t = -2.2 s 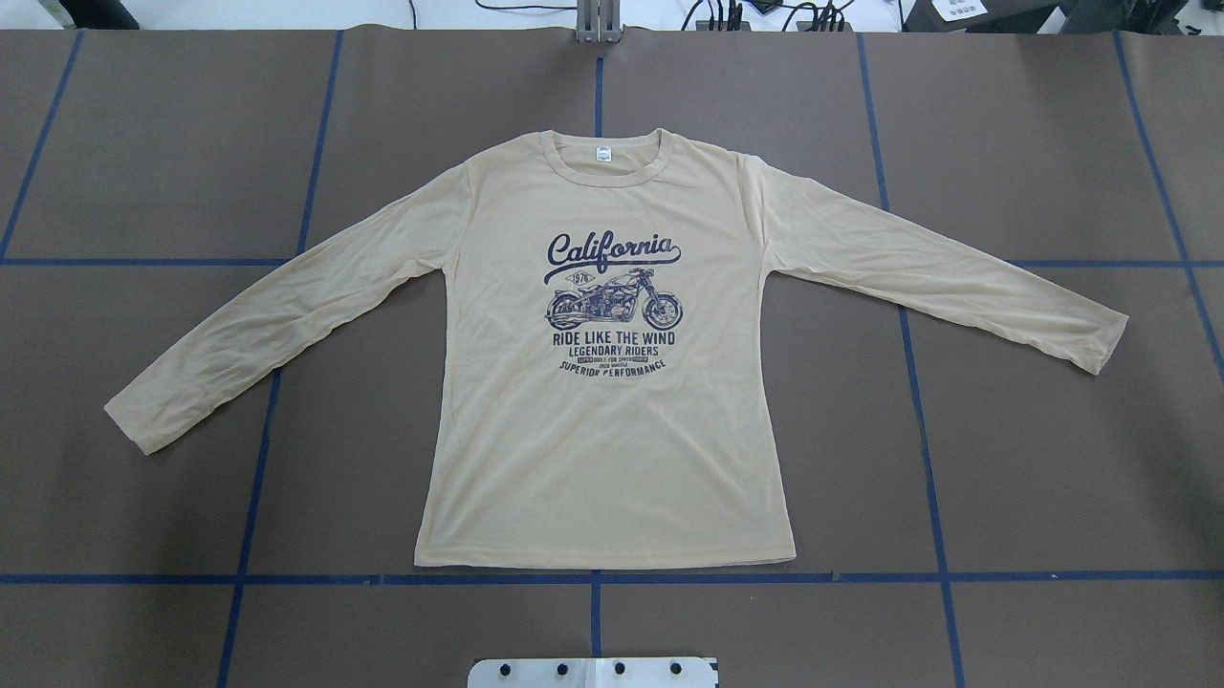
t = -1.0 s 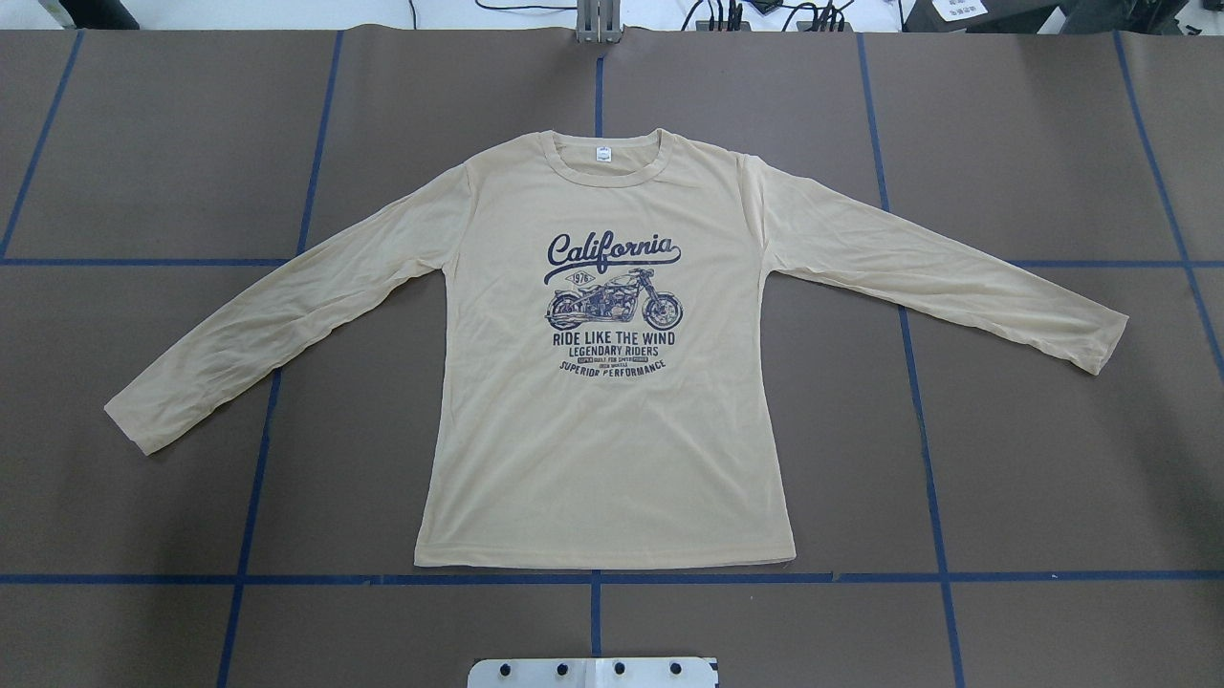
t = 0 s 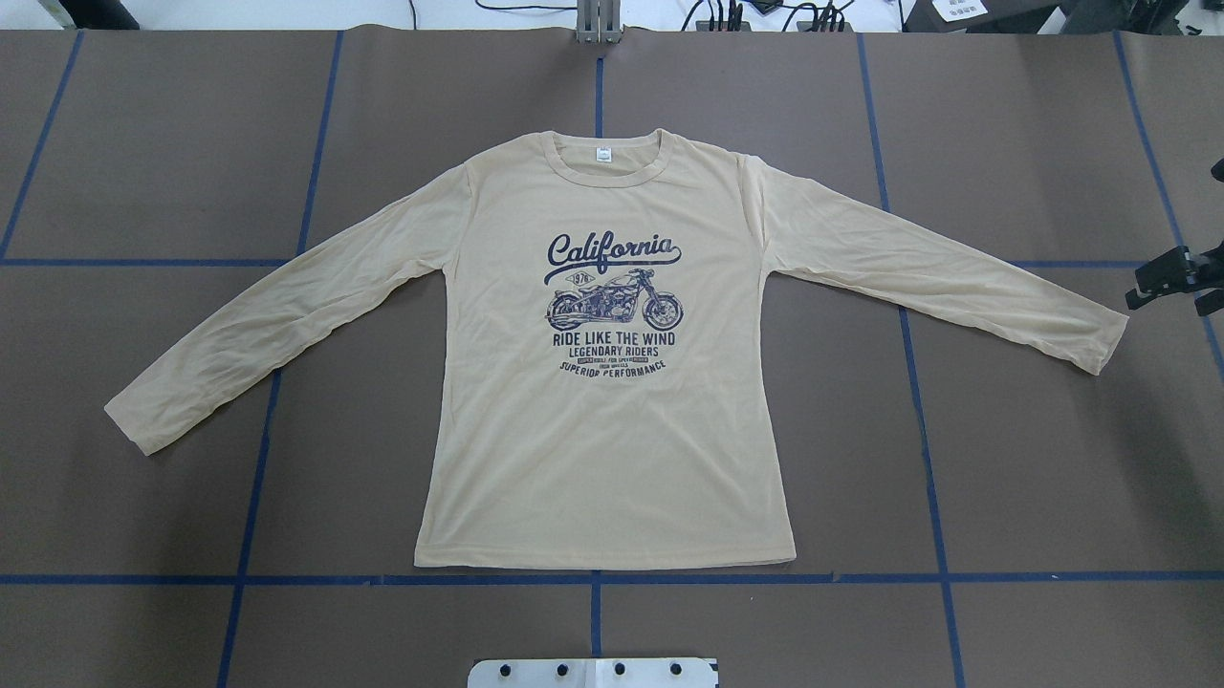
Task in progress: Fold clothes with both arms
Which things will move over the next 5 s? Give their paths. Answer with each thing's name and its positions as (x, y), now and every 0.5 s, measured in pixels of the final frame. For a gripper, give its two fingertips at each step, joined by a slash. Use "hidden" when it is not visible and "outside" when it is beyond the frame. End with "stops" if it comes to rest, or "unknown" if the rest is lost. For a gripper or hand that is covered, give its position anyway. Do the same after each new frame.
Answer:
cream long-sleeve shirt: (600, 342) (600, 342) (600, 342) (600, 342) (600, 342) (600, 342) (600, 342) (598, 342) (585, 341) (573, 340) (563, 341)
robot's right gripper: (1133, 303)/(1199, 308) (1104, 309)/(1166, 318) (1098, 308)/(1153, 315) (1104, 316)/(1152, 322) (1107, 319)/(1144, 324) (1115, 316)/(1115, 316) (1115, 308)/(1115, 308) (1079, 274)/(1079, 274) (901, 218)/(901, 218) (750, 168)/(750, 168) (633, 127)/(633, 127)

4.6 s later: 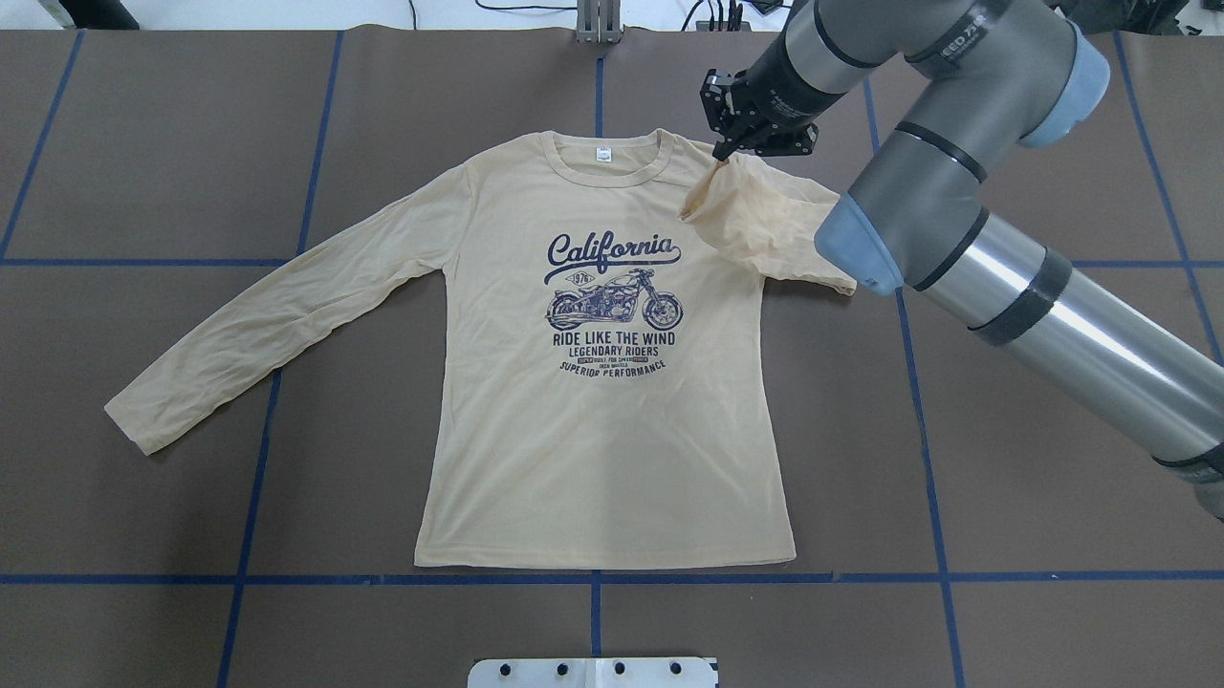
robot's left gripper: outside outside outside outside outside outside outside outside/(26, 296) (37, 366)/(96, 364) (47, 387)/(95, 386) (73, 389)/(114, 388)
robot's right gripper: (717, 152)/(717, 152) (600, 125)/(600, 125) (494, 153)/(494, 153) (467, 183)/(467, 183) (445, 191)/(445, 191) (433, 198)/(439, 201) (410, 169)/(470, 195) (605, 180)/(671, 217) (731, 200)/(795, 233) (753, 208)/(816, 241) (755, 207)/(819, 240)

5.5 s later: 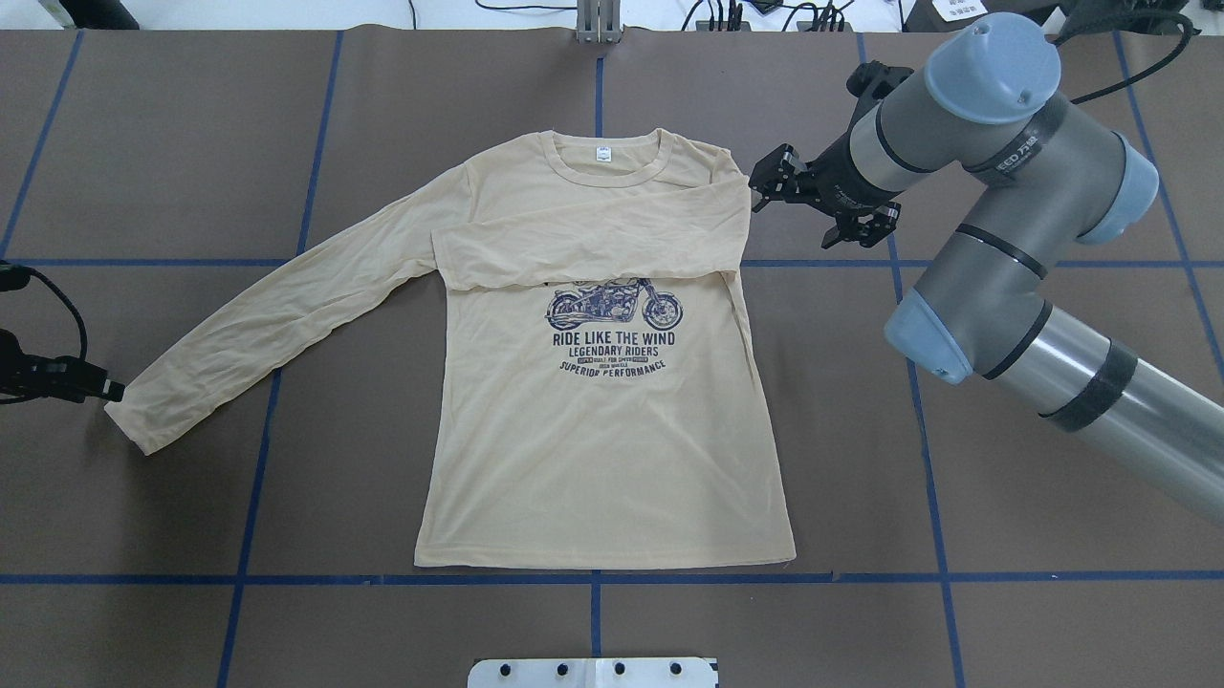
cream long-sleeve shirt: (553, 350) (553, 350) (553, 350) (553, 350) (556, 348) (571, 347) (585, 346) (594, 347) stops
robot's left gripper: (84, 393)/(121, 392) (95, 397)/(128, 397) (100, 402)/(129, 402) (115, 405)/(115, 405) (141, 394)/(141, 394) (287, 281)/(287, 281) (435, 183)/(436, 183) (588, 159)/(588, 159) (666, 154)/(667, 154) (683, 173)/(683, 173) (717, 172)/(723, 169)
robot's right gripper: (757, 208)/(821, 240) (759, 211)/(823, 243) (759, 211)/(823, 244) (759, 210)/(823, 243) (785, 200)/(849, 234) (860, 206)/(925, 233) (908, 208)/(974, 233) (922, 208)/(988, 232) stops

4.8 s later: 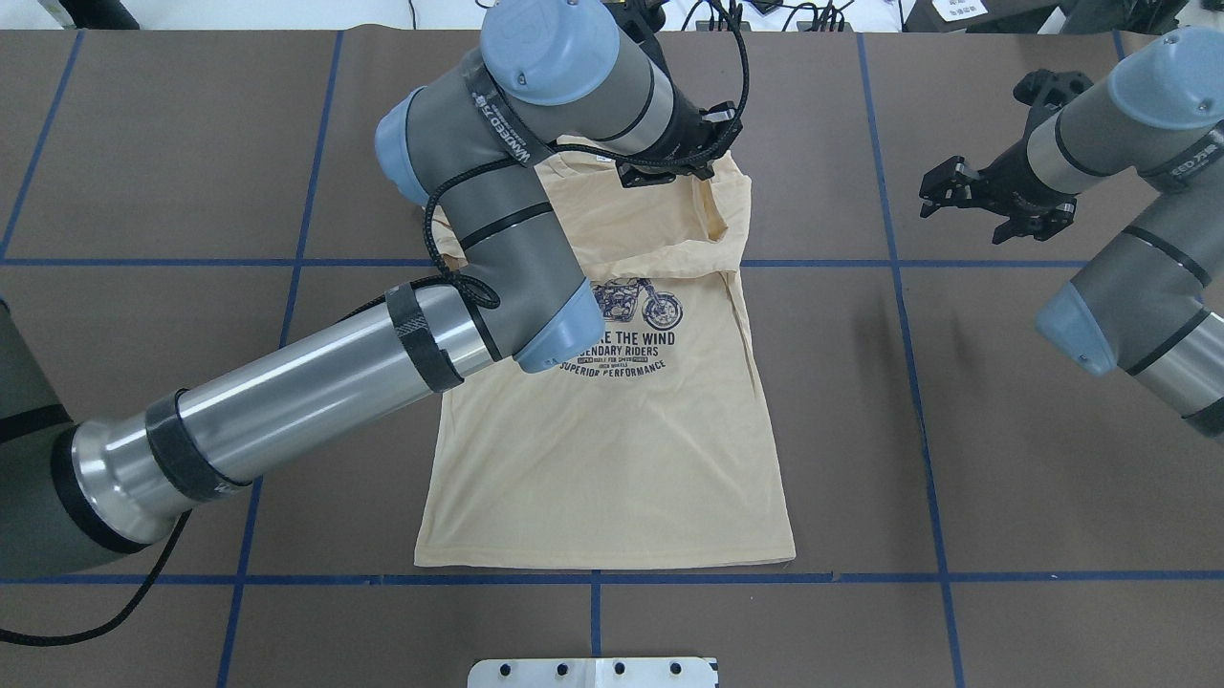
robot's left gripper: (703, 172)/(705, 171) (717, 177)/(741, 165) (668, 201)/(728, 172) (533, 259)/(593, 230) (454, 278)/(515, 248) (417, 276)/(478, 248) (413, 281)/(474, 253) stops
robot's right gripper: (925, 212)/(992, 236) (924, 213)/(990, 237) (882, 233)/(946, 265) (804, 326)/(865, 364) (773, 400)/(834, 443) (776, 452)/(836, 498) (780, 518)/(841, 558) (778, 533)/(831, 571) (773, 536)/(826, 574) (769, 541)/(823, 579) (773, 552)/(806, 577)

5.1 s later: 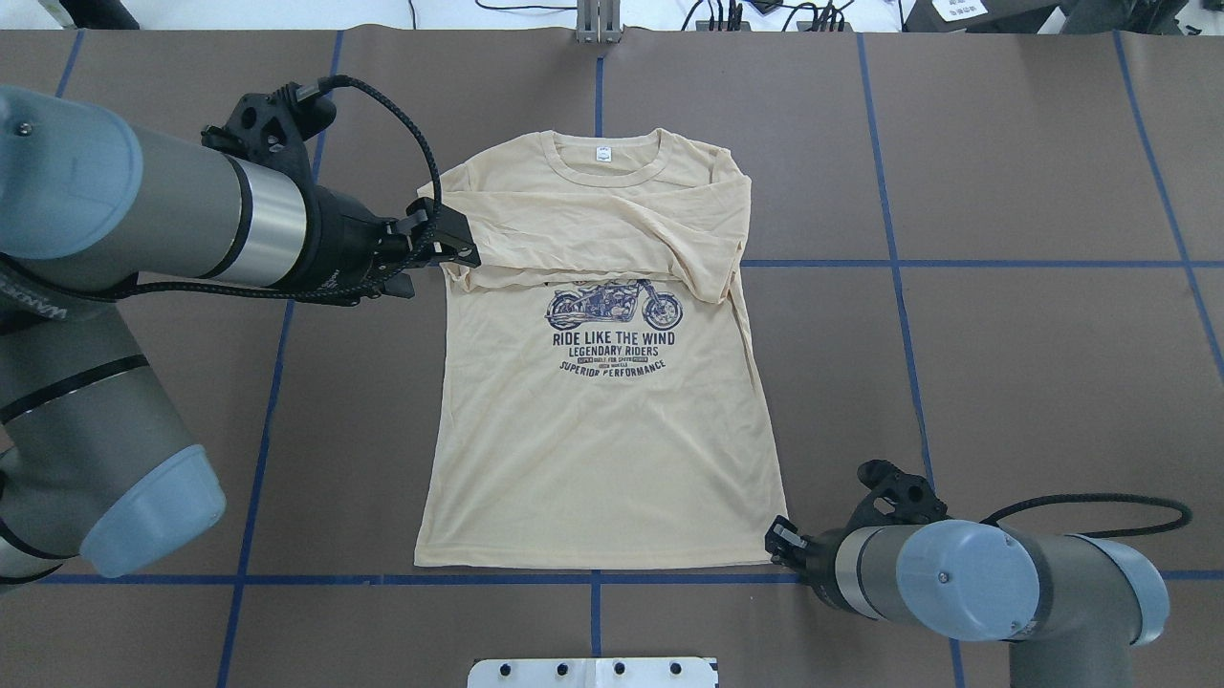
robot's left gripper: (413, 284)/(473, 257) (412, 284)/(473, 257) (365, 334)/(424, 307) (364, 479)/(417, 455) (386, 556)/(431, 535) (407, 566)/(446, 547) (409, 565)/(438, 551) (409, 566)/(437, 553) (414, 564)/(432, 556) (422, 554)/(423, 554) (407, 584)/(408, 584)
robot's right gripper: (775, 553)/(805, 575) (790, 555)/(790, 555) (791, 540)/(791, 540) (791, 541)/(791, 541) (792, 541)/(792, 541) (792, 541)/(792, 541) (791, 542)/(791, 542) (790, 542)/(790, 542) (790, 542)/(790, 542) (791, 543)/(791, 543) (810, 563)/(810, 563)

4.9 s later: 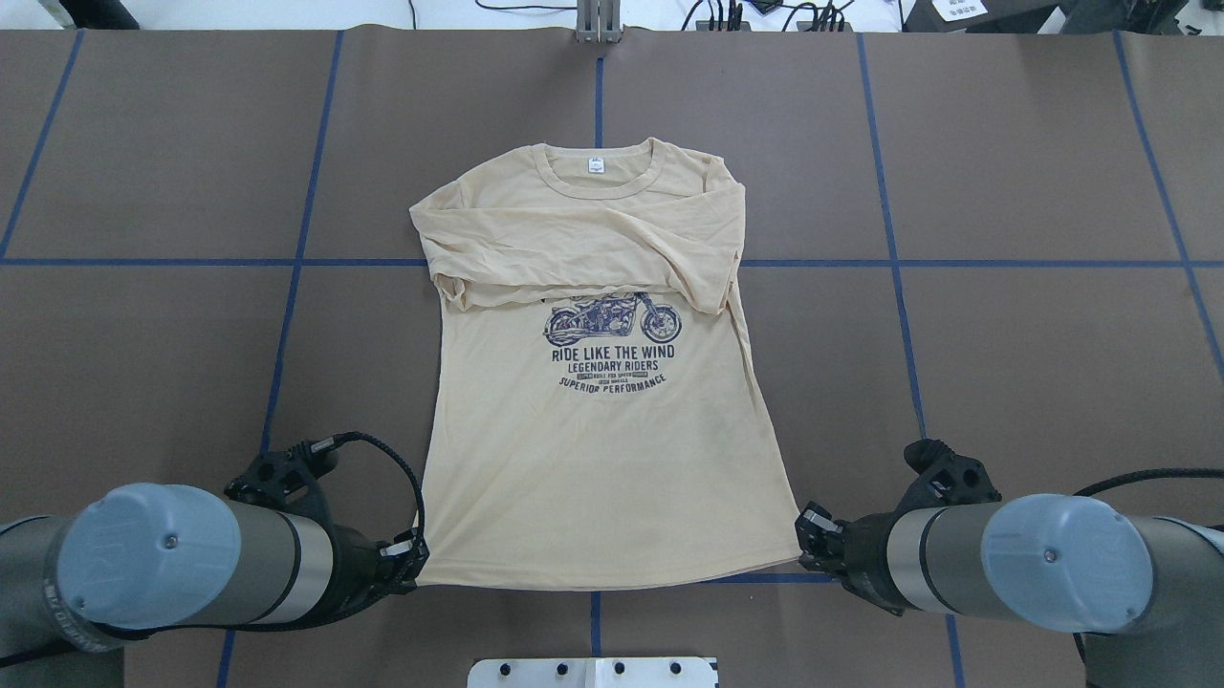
cream long-sleeve shirt: (595, 369) (594, 389) (589, 344) (589, 300) (583, 282) (581, 277) stops
robot's left gripper: (408, 578)/(408, 578) (415, 589)/(415, 589) (412, 453)/(412, 452) (418, 344)/(418, 344) (403, 257)/(403, 257) (414, 222)/(414, 221) (412, 207)/(412, 207) (414, 192)/(414, 192) (413, 190)/(413, 190) stops
robot's right gripper: (807, 558)/(807, 558) (816, 574)/(816, 574) (794, 449)/(794, 449) (764, 274)/(764, 274) (748, 173)/(748, 173) (730, 158)/(730, 158) (725, 169)/(725, 169) (730, 182)/(730, 182) (729, 187)/(729, 187) (724, 191)/(724, 191) (710, 186)/(711, 187)

